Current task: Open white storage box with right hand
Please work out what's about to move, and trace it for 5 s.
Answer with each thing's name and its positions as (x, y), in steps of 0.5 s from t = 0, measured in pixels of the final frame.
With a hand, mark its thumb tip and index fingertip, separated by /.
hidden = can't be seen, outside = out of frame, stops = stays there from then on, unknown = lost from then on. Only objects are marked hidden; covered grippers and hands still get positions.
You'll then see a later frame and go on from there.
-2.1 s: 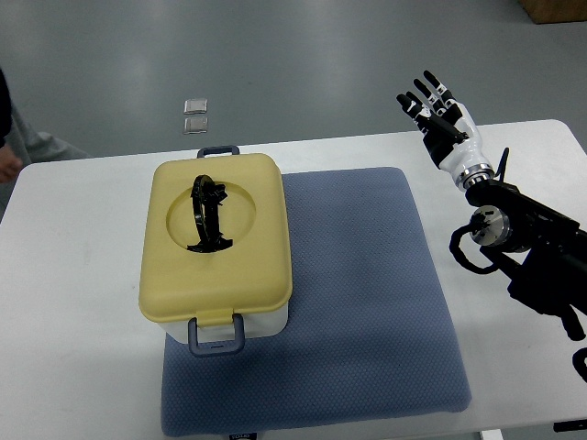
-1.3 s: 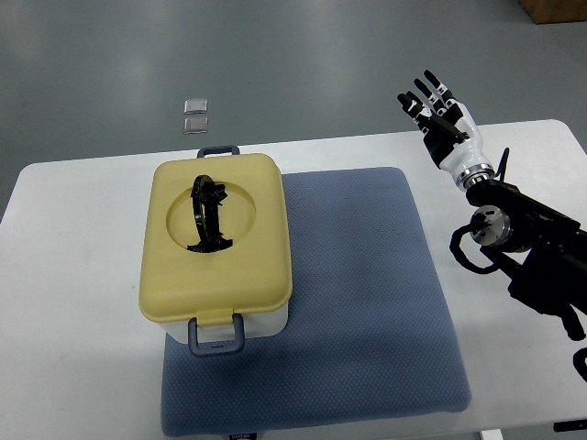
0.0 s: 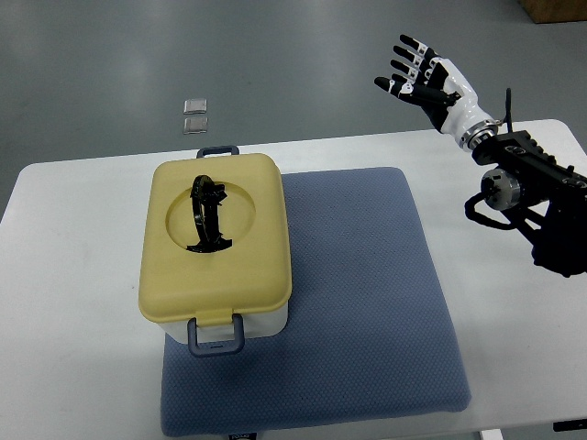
yellow lid with black handle: (216, 237) (216, 237) (216, 237) (216, 237) (216, 237) (216, 237) (216, 237) (217, 238) (220, 240) (223, 233) (235, 203)
right white robot hand: (376, 81)/(402, 37) (337, 64)/(339, 0) (294, 111)/(245, 32) (249, 167)/(162, 118) (231, 200)/(144, 180) (228, 209)/(161, 206) (220, 205)/(169, 208) (217, 205)/(180, 212) (213, 206)/(192, 214) (215, 198)/(196, 206) (231, 162)/(209, 171)

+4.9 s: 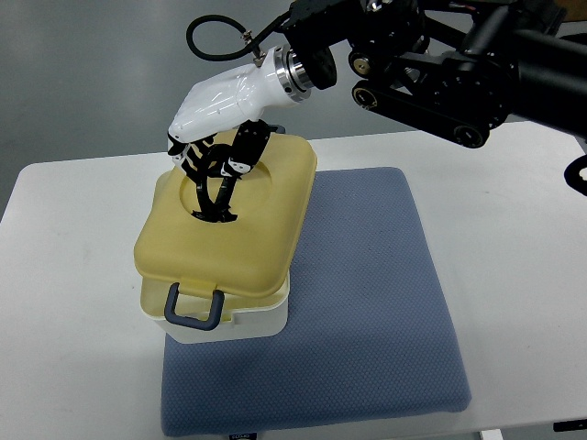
yellow lid with black handle: (227, 212) (270, 167) (343, 148) (388, 166) (390, 195) (378, 215) (365, 234) (361, 240) stops
right white robot hand: (221, 171)/(200, 181) (271, 126)/(247, 129) (352, 112)/(329, 109) (398, 136)/(377, 128) (399, 168)/(378, 160) (383, 189)/(363, 182) (368, 209)/(348, 205) (368, 223)/(318, 189) (338, 148)/(307, 75) (363, 102)/(372, 40) (376, 117)/(393, 72)
human hand on the left: outside outside outside outside outside outside outside (58, 122)/(69, 127) (116, 99)/(125, 108) (194, 98)/(201, 104) (318, 101)/(323, 107)

